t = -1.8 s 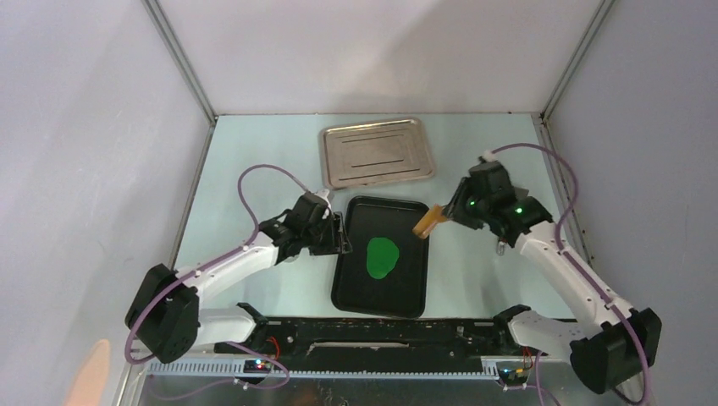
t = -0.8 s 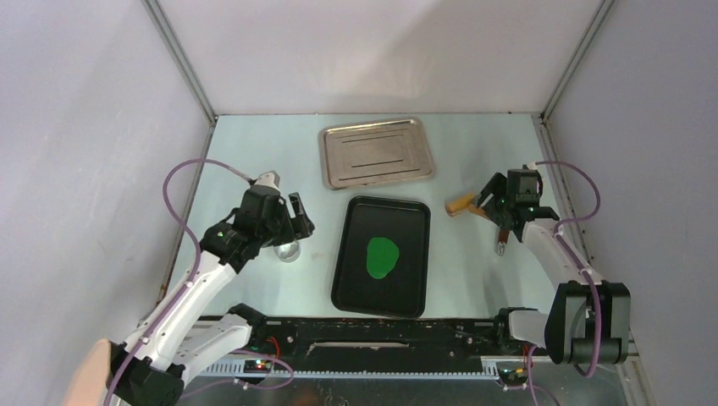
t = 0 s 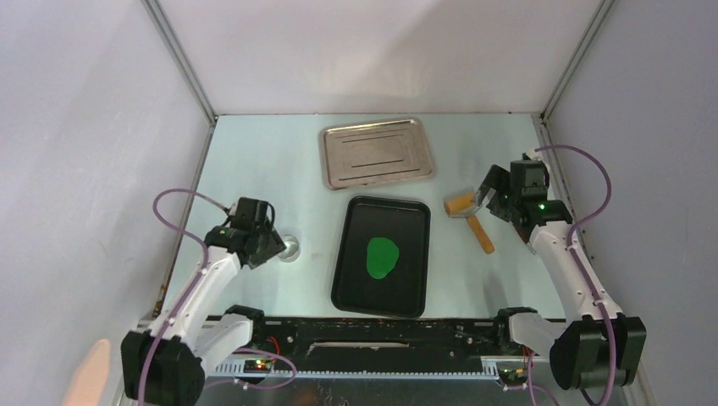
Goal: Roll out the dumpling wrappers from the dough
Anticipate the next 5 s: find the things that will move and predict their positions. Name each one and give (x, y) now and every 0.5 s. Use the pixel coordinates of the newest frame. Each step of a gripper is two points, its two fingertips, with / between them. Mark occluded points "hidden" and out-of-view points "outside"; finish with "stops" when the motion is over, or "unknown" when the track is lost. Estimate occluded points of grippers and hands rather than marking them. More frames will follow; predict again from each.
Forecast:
metal ring cutter: (288, 249) (297, 240) (306, 230) (352, 232) (381, 250) stops
robot's left gripper: (265, 258)/(280, 249) (277, 254)/(280, 251) (277, 252)/(277, 252) (343, 233)/(343, 233) (370, 246)/(370, 246) (372, 248)/(372, 248) (372, 249)/(372, 249) (372, 248)/(372, 248) (366, 248)/(374, 249) (368, 237)/(376, 239) (356, 254)/(369, 254)
robot's right gripper: (477, 197)/(506, 213) (467, 200)/(496, 214) (469, 200)/(498, 215) (459, 206)/(489, 218) (462, 207)/(492, 220) (464, 206)/(494, 219) (465, 206)/(494, 220) (465, 207)/(495, 221) (465, 207)/(494, 221) (433, 218)/(459, 224) (399, 240)/(409, 240)

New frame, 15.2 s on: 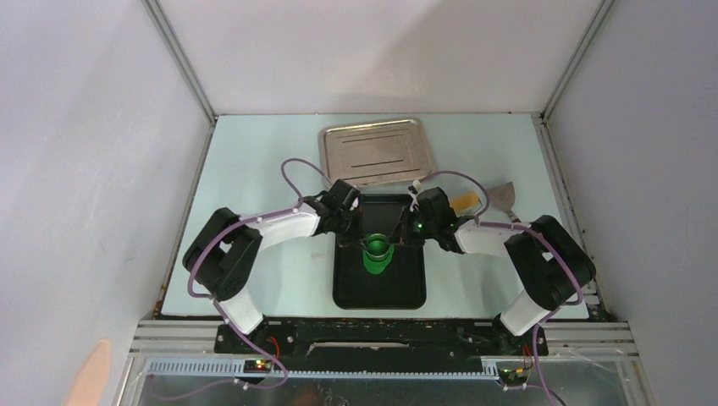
metal ring cutter: (377, 247) (377, 247) (377, 247) (377, 247) (378, 250) (379, 250) (379, 246) (372, 240) (324, 230) (304, 237) hidden
robot's left gripper: (367, 248)/(367, 248) (365, 248)/(365, 248) (366, 249)/(366, 249) (366, 248)/(366, 248) (366, 250)/(366, 250) (367, 251)/(367, 251) (366, 241)/(366, 241) (365, 240)/(365, 240) (308, 231)/(308, 231) (291, 239)/(291, 239) (286, 225)/(307, 217)
robot's right gripper: (390, 245)/(390, 245) (388, 245)/(388, 245) (390, 245)/(390, 245) (390, 245)/(390, 245) (392, 246)/(392, 246) (394, 249)/(394, 249) (393, 239)/(393, 239) (394, 237)/(394, 237) (375, 227)/(375, 227) (377, 227)/(384, 226) (409, 249)/(419, 249)

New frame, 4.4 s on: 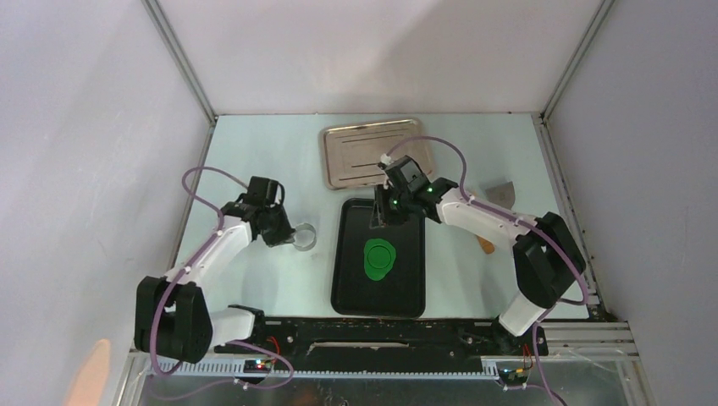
robot's left gripper: (291, 239)/(291, 239) (279, 225)/(300, 215) (337, 258)/(348, 256) (344, 265)/(352, 263) stops
robot's right gripper: (372, 225)/(377, 224) (409, 246)/(419, 246) (397, 252)/(399, 252) (391, 254)/(391, 254) (391, 257)/(391, 257) (394, 255)/(394, 255) (398, 250)/(398, 250) (399, 249)/(401, 250) (393, 250)/(397, 253) stops

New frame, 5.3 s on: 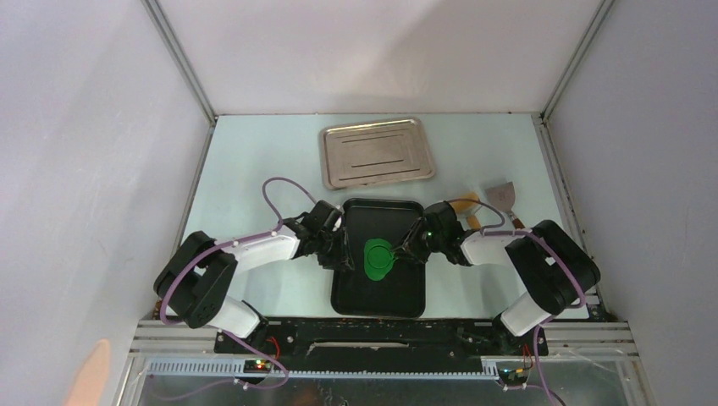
robot's right gripper: (391, 248)/(395, 253) (390, 243)/(393, 248) (390, 233)/(393, 238) (398, 232)/(402, 236) (394, 246)/(399, 251) (387, 248)/(392, 254) (386, 246)/(391, 251) (387, 237)/(392, 243) (383, 235)/(387, 241) (375, 226)/(378, 231) (378, 214)/(383, 219)

